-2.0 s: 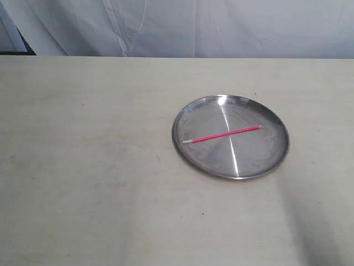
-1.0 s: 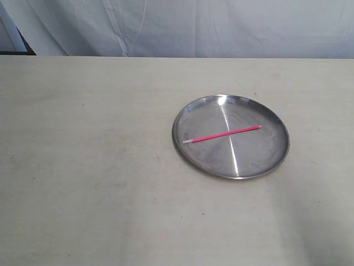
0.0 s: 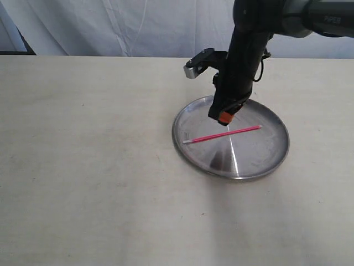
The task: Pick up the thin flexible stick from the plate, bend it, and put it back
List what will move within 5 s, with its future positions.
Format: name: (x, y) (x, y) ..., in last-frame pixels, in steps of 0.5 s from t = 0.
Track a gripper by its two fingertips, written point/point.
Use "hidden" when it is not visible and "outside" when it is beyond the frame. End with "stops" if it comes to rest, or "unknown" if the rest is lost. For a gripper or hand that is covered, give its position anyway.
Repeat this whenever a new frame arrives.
thin pink stick: (222, 135) (222, 135) (222, 135) (222, 135) (223, 132) (224, 134) (225, 136) (225, 122) (226, 122) (226, 122) (227, 126)
robot's right gripper: (221, 124)/(223, 121) (220, 126)/(230, 109) (225, 143)/(235, 126) (227, 144)/(235, 134) (232, 144)/(236, 140) (231, 147)/(231, 147) (225, 139)/(226, 138) (226, 127)/(235, 118) (230, 132)/(238, 121) (234, 132)/(236, 131) (233, 139)/(233, 139)

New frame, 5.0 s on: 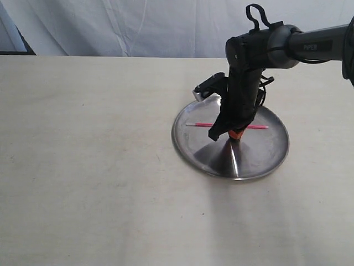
thin pink stick: (227, 126) (227, 124) (226, 125) (225, 128) (224, 139) (229, 144) (237, 137) (243, 131) (249, 126) (237, 123) (231, 103)
robot's right gripper: (233, 139)/(233, 139) (213, 124)/(217, 121) (206, 129)/(220, 116) (209, 133)/(215, 127) (211, 132)/(212, 131) (217, 122)/(217, 122) (240, 144)/(247, 138) (249, 151)/(264, 137) (264, 147)/(278, 137) (255, 151)/(256, 151) (252, 127)/(254, 126)

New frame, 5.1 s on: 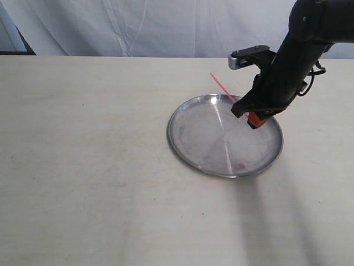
thin pink stick: (231, 98) (218, 81) (209, 63) (176, 124) (113, 121) (73, 127) (34, 185) (8, 217) (2, 211) (3, 213) (4, 220)
robot's left gripper: outside outside outside outside outside outside outside (1, 157)/(1, 158) outside outside (8, 165)/(8, 165)
robot's right gripper: (250, 125)/(251, 125) (238, 120)/(239, 120) (228, 111)/(229, 110) (198, 163)/(199, 162) (147, 180)/(148, 179) (118, 195)/(119, 193) (80, 246)/(82, 242) outside (20, 236)/(50, 200) outside/(15, 224) outside

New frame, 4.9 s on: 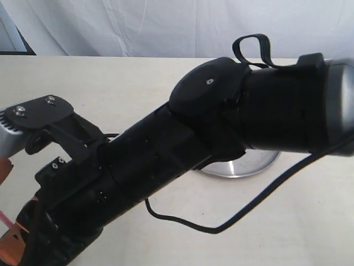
thin pink stick: (4, 219) (4, 222) (4, 208) (17, 195) (37, 179) (53, 163) (66, 136) (71, 115) (53, 134) (37, 160) (37, 143)
robot's left gripper: (4, 162)/(4, 162) (9, 167)/(9, 168) outside outside (7, 154)/(6, 155) outside outside outside outside outside outside
robot's right gripper: outside outside outside (3, 224)/(4, 222) (38, 216)/(40, 214) (51, 203)/(52, 201) (67, 164)/(68, 162) (71, 146)/(73, 145) (53, 178)/(55, 176) (20, 202)/(22, 201) (27, 184)/(28, 182)

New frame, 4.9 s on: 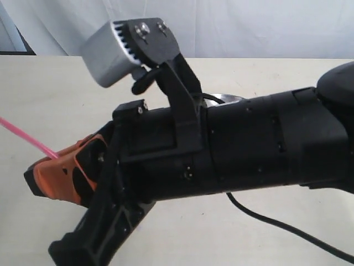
thin pink stick: (39, 145) (30, 136) (6, 155) (11, 168) (34, 173) (43, 159) (51, 159) (64, 154) (39, 152) (11, 154) (8, 153)
robot's left gripper: outside outside outside (18, 117)/(18, 118) (10, 107)/(10, 108) outside (8, 100)/(9, 101) (1, 94)/(1, 95) (0, 95)/(0, 96) (10, 105)/(10, 106) (19, 108)/(19, 109)
robot's right gripper: (28, 184)/(30, 182) (16, 173)/(18, 172) outside outside (19, 236)/(44, 201) (52, 187)/(53, 186) (48, 199)/(49, 197) (70, 186)/(76, 176) (37, 171)/(76, 131) (13, 168)/(17, 163) (19, 174)/(22, 170)

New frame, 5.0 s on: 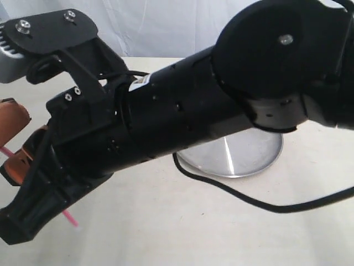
thin pink stick: (8, 153) (13, 158) (18, 164) (24, 164) (23, 175) (36, 173) (63, 168) (61, 167) (59, 167) (66, 157) (79, 142)
robot's left gripper: (19, 108)/(19, 109) (25, 117)/(26, 118) (17, 114)/(17, 115) (2, 90)/(2, 97) (10, 106)/(10, 107) (5, 101)/(5, 102) outside outside outside (14, 108)/(15, 109) (12, 106)/(12, 107)
robot's right gripper: (19, 174)/(22, 170) (15, 181)/(19, 177) (19, 177)/(23, 172) (23, 186)/(26, 180) (14, 209)/(18, 203) (26, 202)/(30, 196) (63, 207)/(87, 167) (72, 210)/(87, 184) (80, 179)/(81, 176) (26, 208)/(57, 166) (29, 185)/(32, 182)

